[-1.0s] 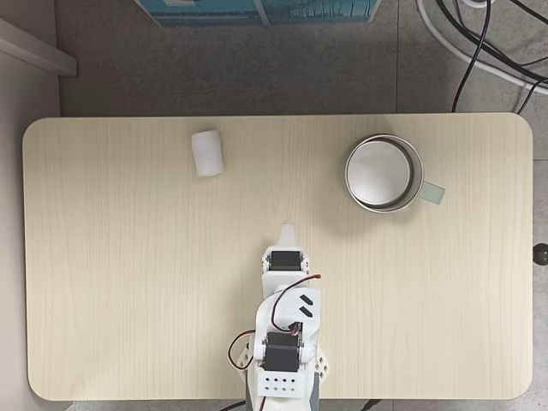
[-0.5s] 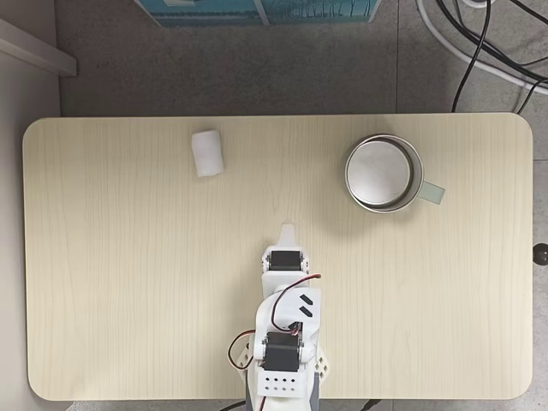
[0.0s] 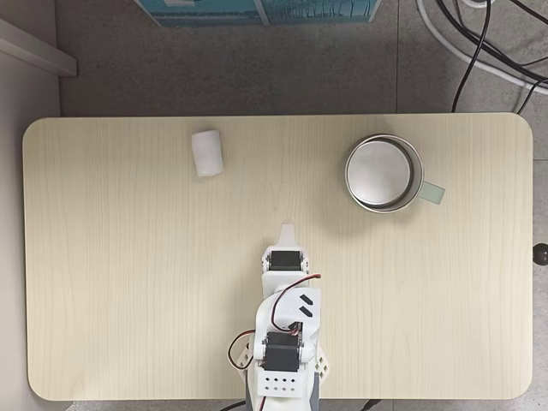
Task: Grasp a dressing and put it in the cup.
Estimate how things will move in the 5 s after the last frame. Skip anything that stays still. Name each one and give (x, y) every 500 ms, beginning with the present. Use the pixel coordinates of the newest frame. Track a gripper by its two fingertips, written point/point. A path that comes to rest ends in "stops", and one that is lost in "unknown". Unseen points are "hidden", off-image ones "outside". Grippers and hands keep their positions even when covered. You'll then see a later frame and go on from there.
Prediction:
white gauze dressing roll: (207, 153) (207, 153) (207, 153) (207, 154) (206, 153) (208, 149) (246, 148) (338, 151) (403, 161) (417, 173) (402, 179)
white robot gripper: (288, 224)/(288, 227) (284, 206)/(295, 206) (238, 157)/(254, 159) (196, 160)/(223, 156) (195, 158)/(219, 157) (197, 148)/(217, 155) (234, 140)/(251, 153) (322, 138)/(339, 154) (389, 144)/(398, 167) (406, 155)/(409, 179) (396, 157)/(398, 185)

